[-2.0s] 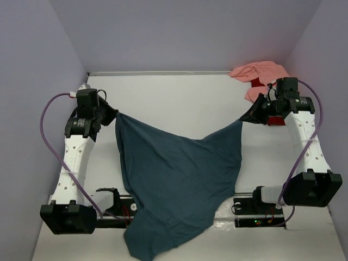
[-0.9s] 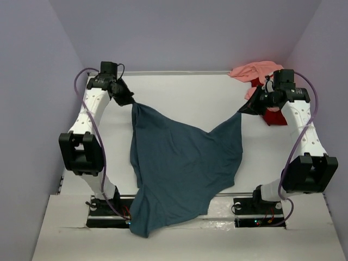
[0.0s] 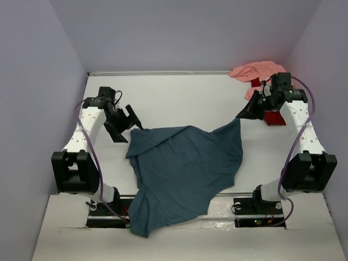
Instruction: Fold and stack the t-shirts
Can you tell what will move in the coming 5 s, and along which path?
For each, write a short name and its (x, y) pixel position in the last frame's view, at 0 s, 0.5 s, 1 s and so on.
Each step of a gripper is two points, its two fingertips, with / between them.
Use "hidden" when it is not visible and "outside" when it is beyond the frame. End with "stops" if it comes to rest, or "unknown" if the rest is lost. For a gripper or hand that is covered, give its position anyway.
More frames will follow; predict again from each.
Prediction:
dark teal t-shirt: (179, 172) (179, 172) (179, 172) (179, 172) (179, 172) (179, 172) (179, 172) (179, 171) (175, 156) (168, 128) (162, 121)
robot's left gripper: (129, 141)/(143, 129) (131, 128)/(143, 118) (132, 128)/(144, 119) (136, 126)/(140, 123) (134, 128)/(140, 123) (131, 127)/(136, 123) (133, 131)/(138, 127) (137, 129)/(137, 129) (136, 92)/(136, 92) (143, 77)/(143, 77) (126, 63)/(126, 63)

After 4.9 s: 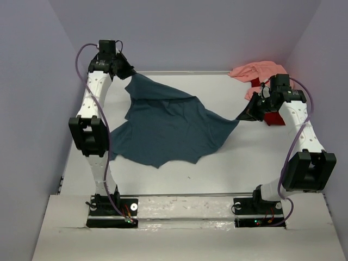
dark teal t-shirt: (166, 127) (144, 100) (179, 108) (158, 86) (158, 119) (167, 140) (170, 143) (169, 152) (168, 160) (168, 163) (168, 163)
robot's left gripper: (134, 71)/(134, 71) (83, 32)/(83, 32) (154, 47)/(154, 47) (131, 21)/(131, 21) (115, 90)/(115, 90) (124, 123)/(124, 123) (129, 147)/(129, 147) (154, 184)/(154, 184) (147, 206)/(153, 184) (147, 198)/(159, 180) (139, 199)/(153, 185)
robot's right gripper: (238, 118)/(238, 118) (243, 120)/(243, 120) (261, 78)/(261, 78) (251, 73)/(251, 73) (237, 129)/(237, 129) (238, 133)/(238, 133) (238, 141)/(238, 141) (237, 143)/(237, 143) stops

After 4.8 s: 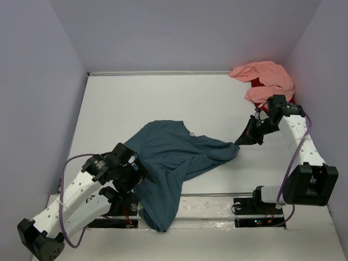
robot's left gripper: (141, 198)/(155, 183) (139, 198)/(153, 185) (138, 198)/(152, 187) (141, 197)/(157, 188) (147, 198)/(163, 190) (148, 198)/(162, 192) (149, 200)/(158, 196) (148, 199)/(158, 195) (150, 199)/(158, 195) (153, 199)/(153, 199) (163, 159)/(163, 159)
robot's right gripper: (235, 144)/(235, 144) (234, 142)/(234, 142) (233, 141)/(233, 141) (232, 140)/(232, 140) (232, 140)/(232, 140) (232, 141)/(232, 141) (232, 141)/(232, 141) (232, 142)/(232, 142) (232, 142)/(232, 142) (232, 142)/(232, 142) (236, 134)/(236, 134)

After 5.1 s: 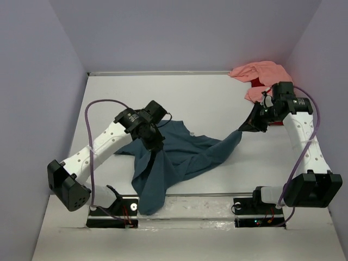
dark teal t-shirt: (172, 159) (176, 134) (169, 114) (162, 94) (164, 123) (176, 151) (178, 150) (181, 121) (177, 80) (174, 77) (196, 79)
robot's left gripper: (161, 148)/(161, 148) (133, 104)/(133, 104) (114, 61)/(114, 61) (117, 47)/(117, 47) (85, 66)/(85, 66) (69, 89)/(69, 89) (97, 98)/(97, 98) (120, 66)/(120, 66) (91, 41)/(91, 41) (102, 39)/(102, 39) (119, 25)/(119, 25)
robot's right gripper: (239, 129)/(239, 129) (249, 95)/(249, 95) (243, 56)/(243, 56) (245, 58)/(245, 58) (259, 103)/(259, 103) (297, 106)/(297, 106) (283, 97)/(283, 97) (263, 70)/(263, 70) (263, 45)/(263, 45) (256, 26)/(256, 26) (283, 3)/(283, 3)

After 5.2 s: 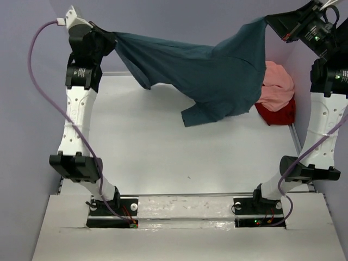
dark teal t-shirt: (209, 75) (147, 85) (167, 99) (167, 96) (166, 93) (168, 108) (171, 136) (179, 153) (191, 152) (188, 151) (187, 141)
robot's left gripper: (113, 34)/(113, 34) (65, 33)/(65, 33) (100, 29)/(100, 29) (112, 33)/(112, 33) (87, 42)/(87, 42) (76, 70)/(76, 70) (68, 95)/(68, 95) (107, 109)/(107, 109) (129, 105)/(129, 105) (140, 96)/(140, 96) (147, 82)/(147, 82)
robot's right gripper: (268, 14)/(268, 14) (258, 37)/(258, 37) (260, 27)/(260, 27) (270, 19)/(270, 19) (269, 41)/(269, 41) (271, 83)/(271, 83) (295, 87)/(295, 87) (294, 123)/(294, 123) (299, 118)/(299, 118) (280, 110)/(280, 110) (267, 98)/(267, 98)

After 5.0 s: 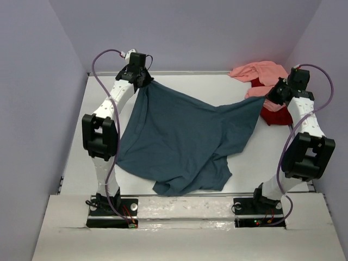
dark teal t-shirt: (186, 140) (178, 132) (176, 129) (176, 128) (176, 123) (185, 103) (194, 94) (193, 115) (192, 132) (197, 89) (211, 64)
robot's left gripper: (148, 81)/(148, 81) (137, 78)/(137, 78) (126, 83)/(126, 83) (130, 81)/(130, 81) (132, 81)/(132, 81) (128, 76)/(128, 76) (130, 82)/(130, 82) (96, 73)/(96, 73) (124, 88)/(124, 88) (130, 63)/(130, 63) (127, 60)/(127, 60)
robot's right gripper: (266, 96)/(266, 96) (247, 87)/(247, 87) (226, 74)/(226, 74) (217, 70)/(217, 70) (218, 59)/(218, 59) (226, 26)/(226, 26) (257, 28)/(257, 28) (279, 48)/(279, 48) (243, 13)/(243, 13) (247, 2)/(247, 2) outside

